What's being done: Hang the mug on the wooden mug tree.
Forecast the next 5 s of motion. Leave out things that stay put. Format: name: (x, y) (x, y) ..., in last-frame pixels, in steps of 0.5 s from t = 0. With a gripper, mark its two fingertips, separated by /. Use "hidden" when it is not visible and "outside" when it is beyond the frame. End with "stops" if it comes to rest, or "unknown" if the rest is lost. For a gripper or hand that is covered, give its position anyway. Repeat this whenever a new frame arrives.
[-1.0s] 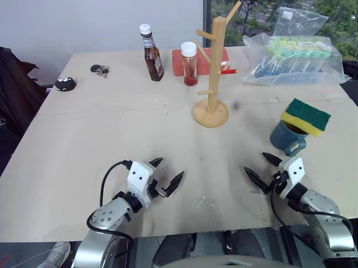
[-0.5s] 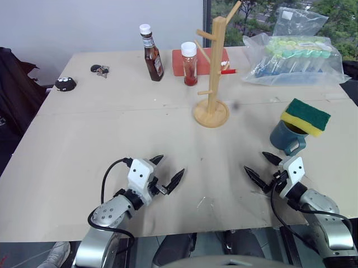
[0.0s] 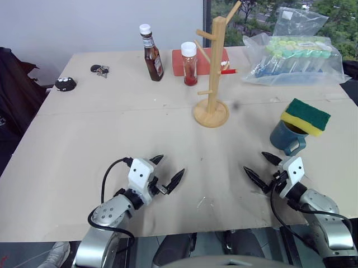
green and yellow sponge: (305, 117) (305, 117) (305, 117) (309, 117) (321, 114) (342, 122) (347, 143) (352, 163) (351, 166) stops
blue mug with yellow interior: (290, 135) (290, 135) (290, 135) (292, 134) (293, 132) (293, 131) (291, 130) (289, 130) stops
left gripper: (164, 155)/(185, 169) (178, 140)/(198, 159) (192, 125)/(211, 149) (203, 117)/(221, 146) (208, 117)/(224, 149) (211, 121)/(225, 154) (213, 125)/(225, 158) (214, 129)/(225, 162) stops
right gripper: (261, 152)/(243, 166) (279, 125)/(259, 142) (296, 99)/(276, 118) (292, 103)/(285, 109) (303, 99)/(300, 102) (317, 104)/(310, 107) (310, 123)/(295, 125) (303, 142)/(281, 143) (301, 144)/(279, 145) (298, 141)/(280, 142) (298, 139)/(292, 139)

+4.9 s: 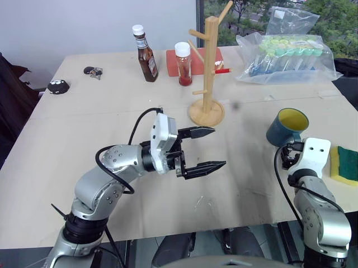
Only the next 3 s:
blue mug with yellow interior: (287, 128) (288, 127) (275, 110) (262, 93) (246, 85) (230, 88) (215, 90)
left gripper: (215, 130)/(227, 162) (215, 130)/(227, 161) (204, 119)/(221, 145) (192, 108)/(215, 129) (186, 101)/(213, 117) (185, 101)/(213, 117) (184, 103)/(213, 117)
right gripper: (297, 140)/(291, 140) (300, 136)/(296, 136) (286, 106)/(283, 106) (272, 75)/(270, 77) (255, 56)/(252, 61) (242, 48)/(239, 67) (237, 40)/(233, 71)

